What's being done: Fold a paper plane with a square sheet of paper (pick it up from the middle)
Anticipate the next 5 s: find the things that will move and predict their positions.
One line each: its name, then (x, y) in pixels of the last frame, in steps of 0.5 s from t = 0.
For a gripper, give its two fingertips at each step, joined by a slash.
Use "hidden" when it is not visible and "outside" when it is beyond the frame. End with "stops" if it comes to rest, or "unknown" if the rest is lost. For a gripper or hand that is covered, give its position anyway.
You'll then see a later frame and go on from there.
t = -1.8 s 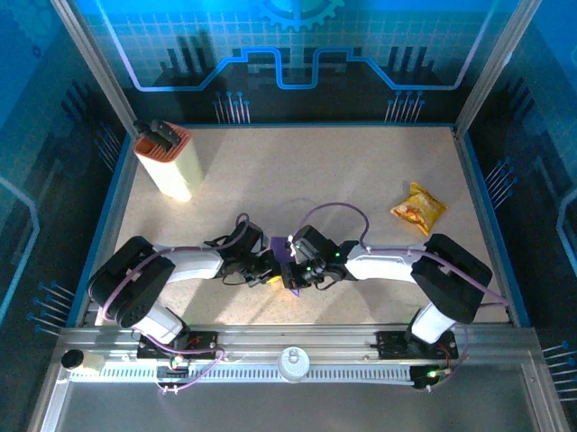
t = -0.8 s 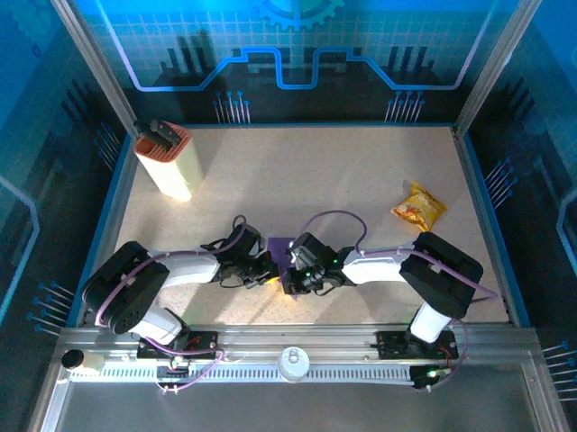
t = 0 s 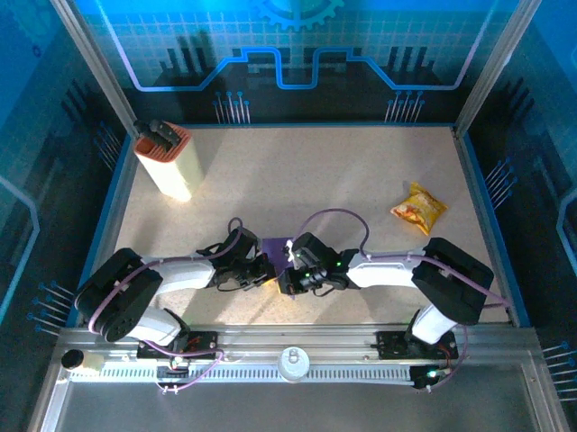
robot's left gripper: (274, 277)/(275, 276) (274, 277)/(274, 277) (274, 277)/(275, 277) (274, 277)/(275, 277) (274, 276)/(274, 275) (275, 274)/(275, 274) (276, 274)/(276, 273) (275, 273)/(275, 273) (276, 265)/(279, 264) (279, 265)/(279, 265) (268, 262)/(269, 262)
robot's right gripper: (280, 288)/(281, 288) (288, 300)/(288, 300) (287, 297)/(287, 297) (290, 295)/(290, 295) (289, 288)/(289, 288) (282, 284)/(283, 284) (290, 289)/(291, 289) (281, 279)/(281, 279) (285, 284)/(285, 284) stops

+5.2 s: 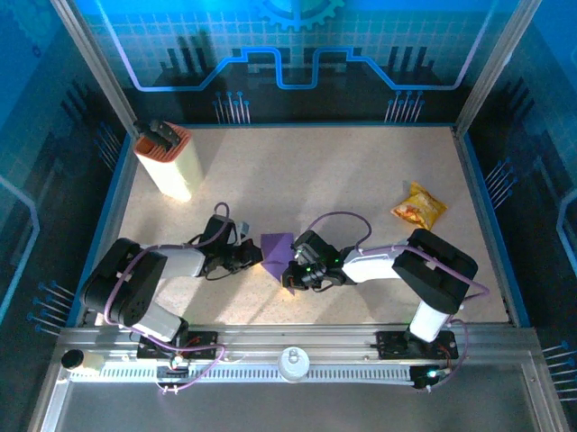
robot's left gripper: (263, 258)/(263, 258) (269, 248)/(269, 248) (274, 266)/(274, 266) (276, 265)/(276, 265) (276, 265)/(276, 265) (276, 265)/(276, 265) (275, 265)/(276, 265) (282, 263)/(283, 263) (283, 277)/(283, 277) (268, 264)/(268, 264) (260, 255)/(260, 255)
robot's right gripper: (285, 284)/(285, 284) (285, 284)/(286, 284) (287, 283)/(287, 283) (278, 276)/(279, 276) (290, 284)/(290, 284) (300, 289)/(301, 289) (291, 282)/(292, 283) (292, 284)/(292, 284) (292, 284)/(292, 284) (291, 283)/(292, 283) (297, 285)/(299, 285)

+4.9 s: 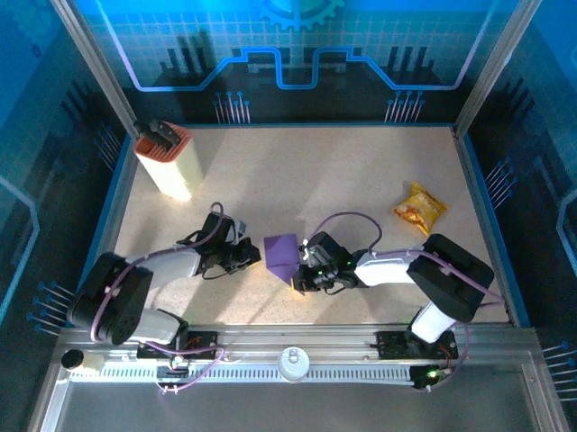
robot's left gripper: (260, 259)/(261, 258) (258, 260)/(267, 253) (264, 264)/(273, 256) (270, 262)/(277, 256) (275, 258)/(280, 252) (278, 255)/(281, 251) (276, 247)/(277, 246) stops
robot's right gripper: (294, 285)/(295, 285) (305, 265)/(314, 265) (302, 270)/(311, 270) (303, 262)/(313, 263) (308, 261)/(320, 259) (305, 263)/(318, 259) (291, 285)/(301, 273) (292, 276)/(300, 267) (291, 276)/(296, 270) stops

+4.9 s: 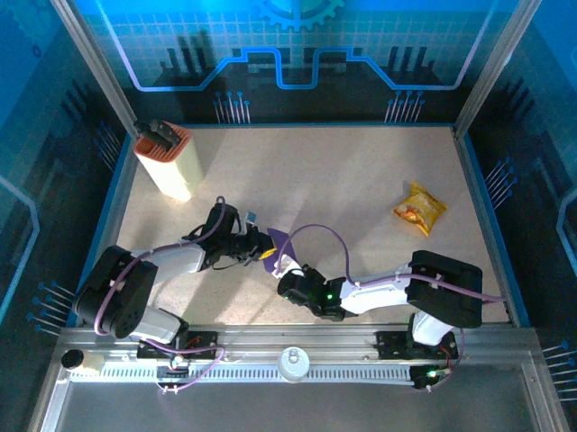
purple folded paper: (281, 257) (278, 257) (273, 261) (269, 264) stops
robot's left gripper: (275, 249)/(277, 247) (272, 252)/(278, 246) (262, 250)/(275, 237) stops
robot's right gripper: (292, 274)/(294, 272) (293, 272)/(294, 272) (296, 268)/(297, 268) (292, 269)/(293, 269) (282, 275)/(285, 273) (275, 286)/(281, 277) (280, 281)/(285, 273) (280, 278)/(284, 272) stops

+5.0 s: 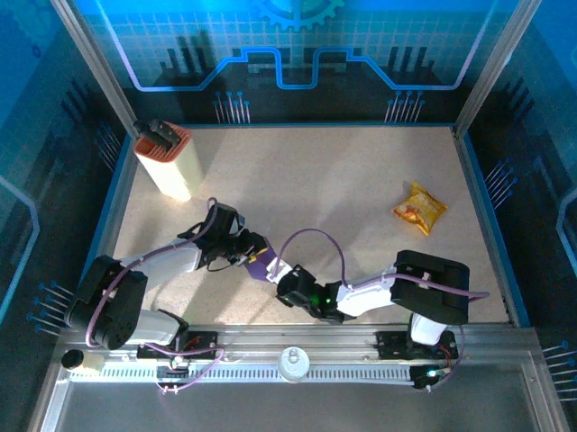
robot's left gripper: (262, 253)/(267, 248) (248, 251)/(262, 239) (256, 250)/(263, 243) (263, 249)/(267, 245) (255, 254)/(270, 241) (254, 252)/(267, 242) (262, 247)/(262, 247) stops
robot's right gripper: (281, 274)/(281, 273) (283, 270)/(284, 270) (280, 267)/(281, 267) (281, 270)/(281, 270) (275, 268)/(277, 268) (276, 279)/(280, 276) (279, 281)/(287, 272) (283, 274)/(292, 265) stops

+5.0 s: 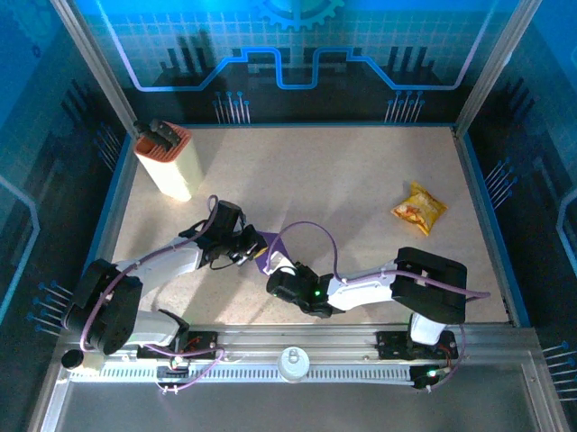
robot's left gripper: (266, 248)/(267, 247) (265, 249)/(266, 248) (251, 253)/(265, 241) (258, 250)/(265, 244) (266, 249)/(267, 248) stops

